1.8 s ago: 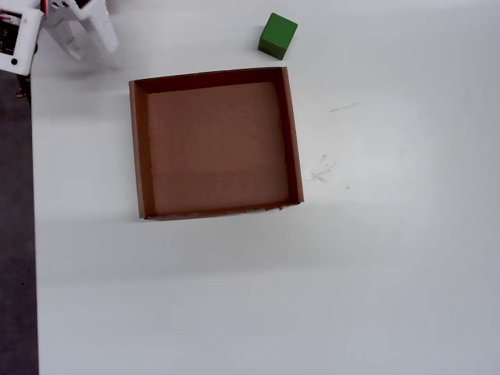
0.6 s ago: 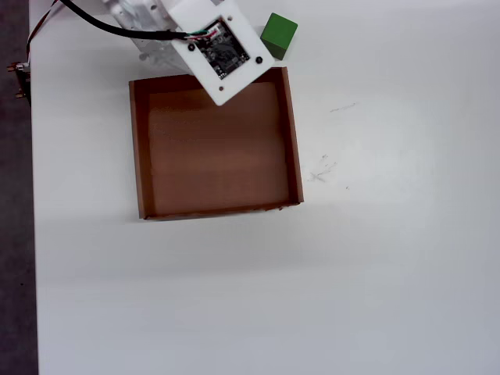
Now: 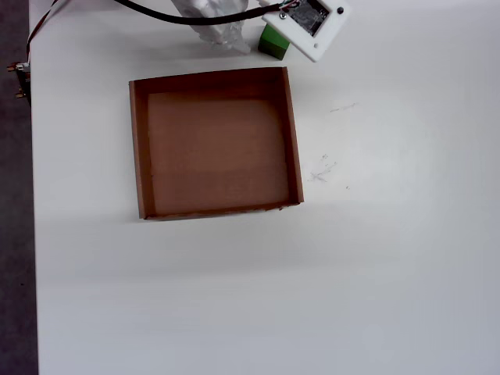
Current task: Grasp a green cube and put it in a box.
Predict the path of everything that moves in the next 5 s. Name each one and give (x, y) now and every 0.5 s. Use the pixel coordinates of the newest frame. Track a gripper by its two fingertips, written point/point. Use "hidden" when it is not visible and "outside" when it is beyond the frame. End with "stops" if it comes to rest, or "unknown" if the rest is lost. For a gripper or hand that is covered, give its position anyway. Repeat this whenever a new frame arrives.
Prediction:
green cube: (277, 36) (277, 36) (277, 36) (277, 36) (277, 36) (277, 36) (278, 36) (279, 29) (279, 23) (280, 19) hidden
gripper: (260, 54)/(275, 41) (268, 39)/(280, 26) (281, 48)/(297, 29) (283, 48)/(303, 25) (288, 52)/(307, 30) (287, 53)/(306, 31) (286, 51)/(298, 36) (286, 50)/(292, 43) (280, 40)/(286, 33) (281, 34)/(287, 27) (244, 62)/(253, 56)

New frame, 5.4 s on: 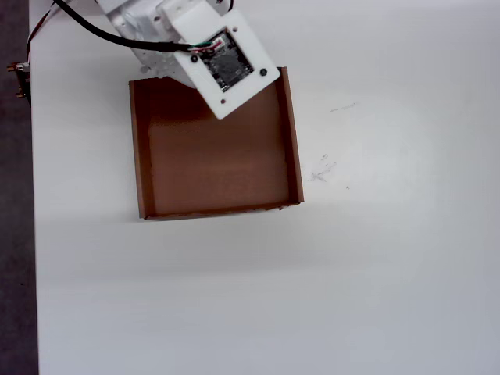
gripper: (210, 89)/(219, 85) (171, 117)/(180, 115) (164, 145)/(173, 143) (171, 142)/(179, 140) (180, 135)/(188, 134) (184, 133)/(191, 131) (184, 130)/(199, 126) (162, 123)/(179, 121) (87, 61)/(104, 63) (71, 34)/(86, 40) (62, 47)/(78, 56)

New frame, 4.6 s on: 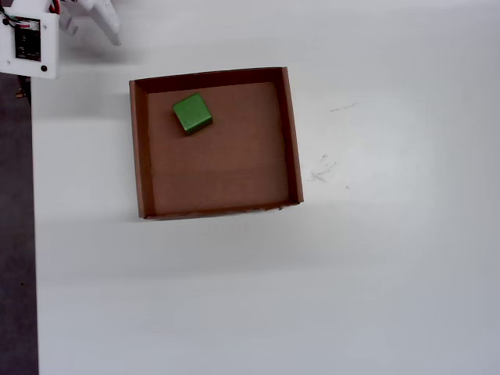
gripper: (68, 34)/(83, 41) (61, 52)/(77, 61) (73, 59)/(90, 70) stops

